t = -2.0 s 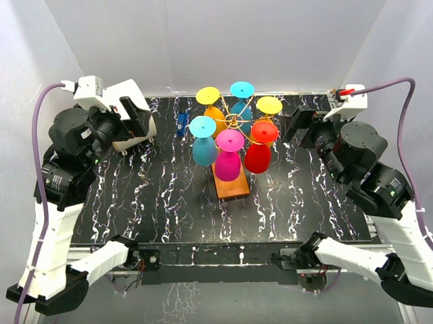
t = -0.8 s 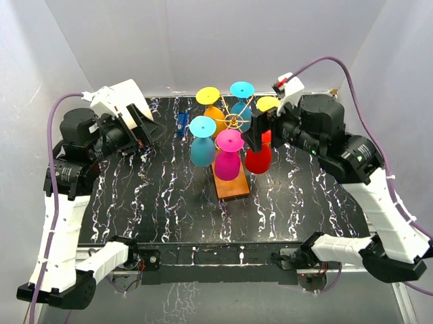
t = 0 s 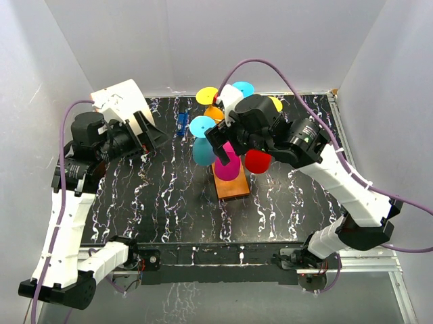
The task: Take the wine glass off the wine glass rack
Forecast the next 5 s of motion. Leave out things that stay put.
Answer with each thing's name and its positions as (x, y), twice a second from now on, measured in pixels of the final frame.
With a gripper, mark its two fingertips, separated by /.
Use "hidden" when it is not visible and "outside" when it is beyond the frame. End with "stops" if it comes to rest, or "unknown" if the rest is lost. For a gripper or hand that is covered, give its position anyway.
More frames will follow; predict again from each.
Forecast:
pink wine glass: (229, 156) (229, 156) (228, 157) (226, 159) (224, 162) (222, 162) (222, 152) (236, 154) (231, 173) (211, 173) (200, 151)
robot's left gripper: (151, 145)/(170, 136) (151, 146)/(170, 138) (150, 147)/(170, 139) (150, 147)/(170, 139) (150, 147)/(170, 139) (150, 148)/(169, 140) (148, 150)/(168, 142) (148, 152)/(168, 144) (159, 156)/(175, 149) (166, 149)/(172, 158) (167, 153)/(167, 164)
robot's right gripper: (214, 150)/(237, 131) (217, 150)/(241, 131) (216, 152)/(240, 135) (217, 149)/(237, 135) (218, 150)/(236, 136) (213, 152)/(230, 137) (214, 139)/(233, 126) (230, 139)/(252, 127) (238, 167)/(256, 157) (243, 156)/(252, 152) (245, 135)/(245, 133)

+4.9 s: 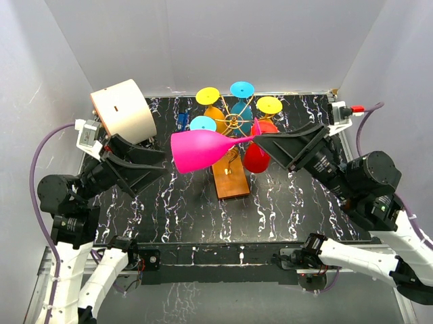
pink wine glass: (206, 148) (186, 158) (179, 152) (171, 137) (149, 151) (135, 164) (137, 163) (133, 164) stops
robot's left gripper: (166, 153)/(167, 166) (169, 151)/(167, 156) (167, 152)/(167, 153) (152, 140)/(152, 141) (117, 143)/(118, 142) (118, 169)/(120, 168) (120, 166)/(122, 166) (117, 166)/(120, 165) (100, 161)/(123, 151) (100, 148)/(127, 138) (119, 148)/(143, 143)
robot's right gripper: (252, 136)/(253, 134) (233, 139)/(232, 136) (226, 139)/(225, 135) (263, 128)/(268, 126) (294, 126)/(303, 126) (291, 129)/(303, 129) (289, 130)/(302, 130) (289, 130)/(301, 131) (286, 133)/(300, 134) (268, 139)/(290, 135) (217, 141)/(241, 128)

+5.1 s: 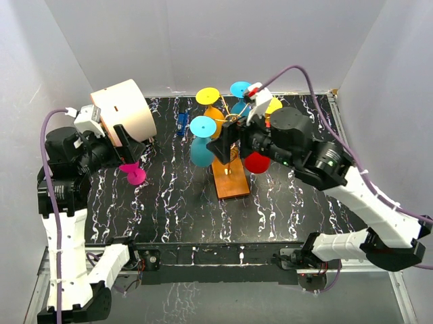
robot's left gripper: (120, 148)/(145, 145) (123, 153)/(149, 154) (121, 154)/(148, 156) (120, 154)/(148, 156) (120, 154)/(147, 156) (118, 156)/(145, 154) (119, 157)/(146, 153) (119, 157)/(145, 153) (118, 158)/(144, 153) (119, 157)/(145, 152) (125, 154)/(149, 148)
robot's right gripper: (208, 144)/(231, 130) (199, 130)/(226, 118) (193, 132)/(220, 120) (191, 134)/(217, 121) (190, 132)/(214, 120) (190, 134)/(211, 122) (193, 127)/(213, 118) (187, 126)/(208, 116) (188, 119)/(209, 110) (200, 117)/(223, 110) (197, 132)/(217, 123)

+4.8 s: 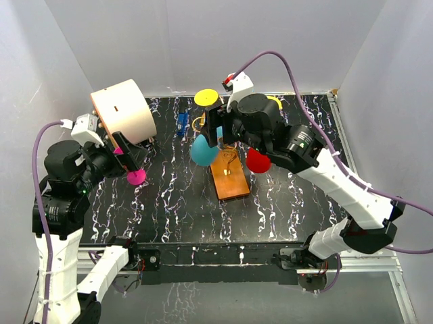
blue wine glass: (208, 144) (195, 155) (204, 142) (178, 151) (167, 152) (167, 147) (145, 135) (148, 145) (154, 158) (157, 163) (159, 165)
robot's left gripper: (123, 155)/(148, 149) (129, 152)/(150, 145) (143, 144)/(152, 146) (160, 142)/(159, 147) (160, 147)/(160, 148) (155, 144)/(155, 144) (132, 133)/(132, 132) (134, 154)/(135, 154) (140, 163)/(141, 163) (143, 166)/(144, 165) (146, 167)/(149, 166)
robot's right gripper: (203, 128)/(224, 120) (194, 139)/(210, 132) (243, 123)/(246, 120) (218, 126)/(217, 124) (208, 130)/(205, 127) (230, 123)/(232, 116) (251, 117)/(259, 112) (247, 120)/(262, 116) (242, 123)/(260, 118) stops

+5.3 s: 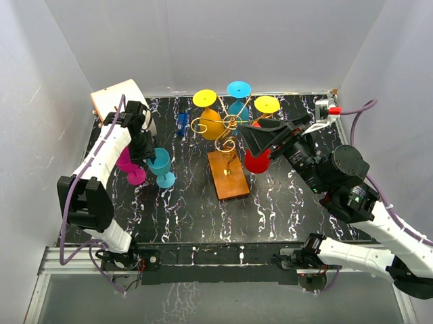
robot's left gripper: (144, 166)/(152, 164) (139, 152)/(151, 148) (133, 151)/(151, 146) (135, 147)/(153, 145) stops
robot's right gripper: (239, 125)/(259, 119) (236, 129)/(256, 123) (237, 126)/(264, 119) (254, 129)/(287, 123) (246, 134)/(278, 128) (248, 129)/(280, 127) (249, 128)/(278, 127) (250, 129)/(273, 128) (252, 129)/(275, 126) (238, 124)/(261, 120) (249, 115)/(273, 114)

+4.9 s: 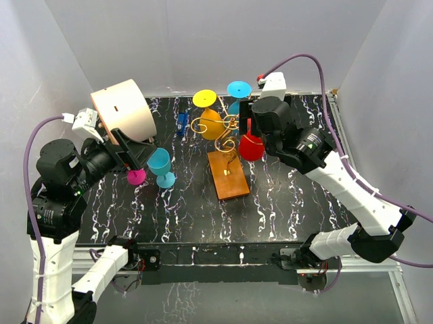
red wine glass: (254, 140) (268, 141) (261, 166) (224, 177) (198, 153) (186, 153) (184, 145) (145, 127) hidden hidden (95, 162)
robot's left gripper: (137, 148)/(156, 145) (137, 148)/(156, 145) (148, 146)/(164, 144) (168, 148)/(173, 153) (168, 152)/(168, 163) (167, 154)/(167, 157) (166, 150)/(166, 150) (142, 130)/(142, 130) (79, 161)/(80, 160) (83, 172)/(85, 172) (83, 167)/(84, 166)
robot's right gripper: (246, 116)/(269, 114) (261, 116)/(286, 115) (268, 142)/(291, 139) (237, 150)/(245, 147) (236, 116)/(233, 118) (219, 116)/(214, 119) (227, 120)/(224, 121) (271, 109)/(279, 109) (286, 108)/(301, 109) (269, 113)/(288, 112) (278, 116)/(295, 115)

